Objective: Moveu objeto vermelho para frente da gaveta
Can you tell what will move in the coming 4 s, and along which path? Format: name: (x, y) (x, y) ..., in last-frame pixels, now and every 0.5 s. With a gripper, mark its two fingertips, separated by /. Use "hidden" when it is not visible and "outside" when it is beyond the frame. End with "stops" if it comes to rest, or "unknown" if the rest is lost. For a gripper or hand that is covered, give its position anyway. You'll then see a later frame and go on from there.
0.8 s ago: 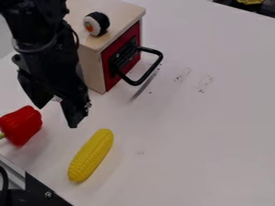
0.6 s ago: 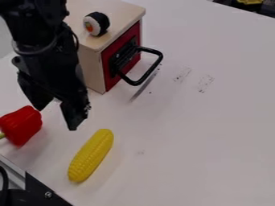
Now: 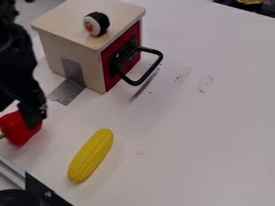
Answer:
red bell pepper: (20, 126) (20, 125) (23, 124) (41, 107) (114, 83) (178, 72) (190, 73) (194, 74) (196, 75)
black robot gripper: (0, 111)/(31, 128) (0, 119)/(12, 137) (0, 126)/(20, 141) (15, 114)/(41, 130) (91, 90)/(120, 103) (157, 76)/(185, 89) (170, 65)/(200, 79) (175, 53)/(206, 67) (178, 46)/(209, 60)

